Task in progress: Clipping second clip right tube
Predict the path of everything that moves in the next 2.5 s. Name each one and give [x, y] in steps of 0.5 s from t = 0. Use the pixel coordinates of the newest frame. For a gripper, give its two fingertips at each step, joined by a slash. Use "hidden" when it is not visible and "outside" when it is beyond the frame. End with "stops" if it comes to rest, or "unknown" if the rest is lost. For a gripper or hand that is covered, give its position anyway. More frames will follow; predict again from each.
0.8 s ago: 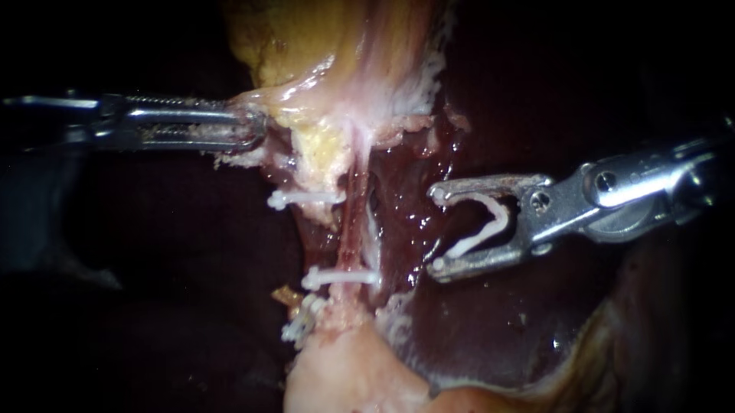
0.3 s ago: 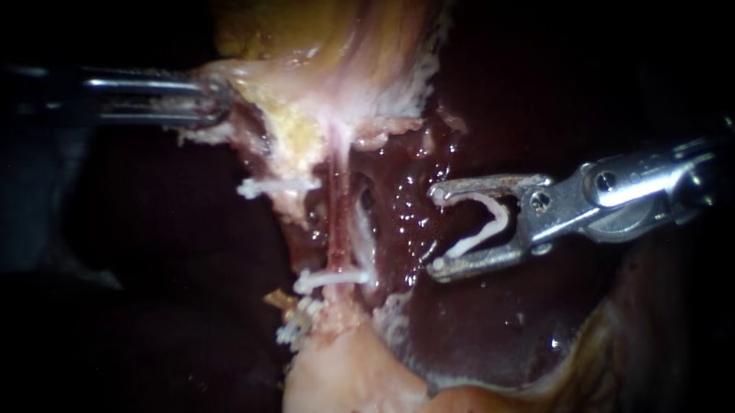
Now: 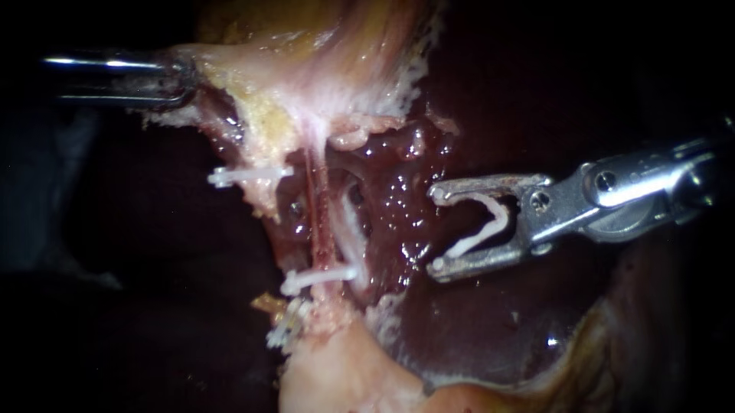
white surgical clip: [477, 224] [431, 226] [372, 237] [345, 261] [317, 284] [301, 298]
right gripper: [432, 192]/[430, 271] [392, 196]/[382, 270] [340, 211]/[326, 278] [308, 234]/[297, 302] [275, 258]/[268, 326] [256, 272]/[250, 341]

